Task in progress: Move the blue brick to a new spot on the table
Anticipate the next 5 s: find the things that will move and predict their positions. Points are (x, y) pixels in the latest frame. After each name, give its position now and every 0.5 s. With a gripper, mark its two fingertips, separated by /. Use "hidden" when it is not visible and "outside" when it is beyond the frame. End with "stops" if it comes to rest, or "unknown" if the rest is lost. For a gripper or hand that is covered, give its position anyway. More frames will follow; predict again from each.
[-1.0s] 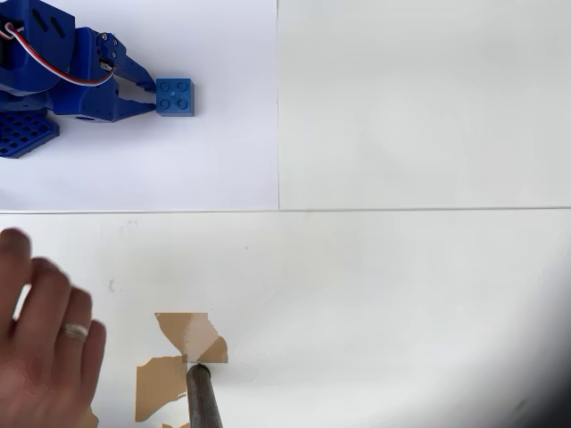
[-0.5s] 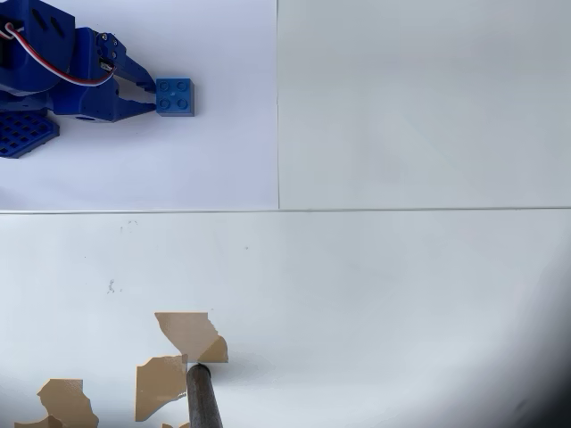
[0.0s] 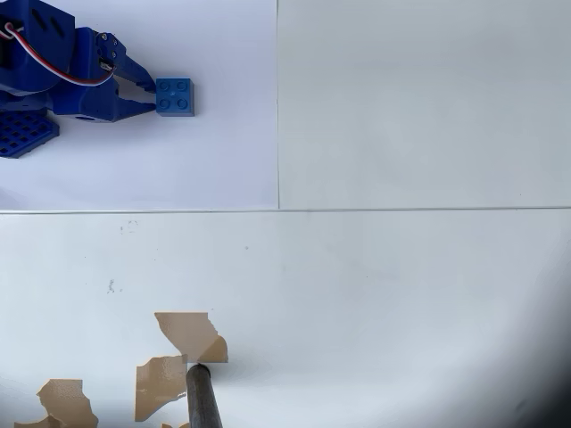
blue brick: (175, 97) (175, 97) (175, 97) (175, 97) (175, 97) (175, 97) (170, 87) (246, 60) hidden hidden (342, 89)
gripper: (156, 106)/(157, 99) (157, 107)/(158, 93) (155, 111)/(155, 111) (141, 89)/(145, 67) (173, 119)/(183, 68) (183, 114)/(187, 89) (176, 104)/(181, 81) (251, 74)/(259, 48) (309, 86)/(317, 63) (342, 105)/(351, 83) (318, 100)/(341, 49)

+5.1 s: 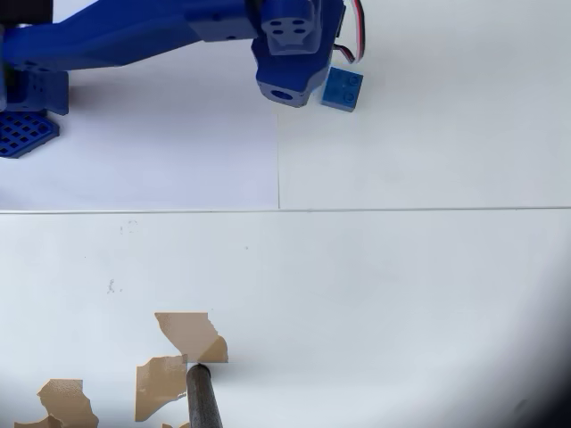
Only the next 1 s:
gripper: (298, 84)/(318, 33) (137, 89)/(137, 88) (146, 122)/(146, 122)

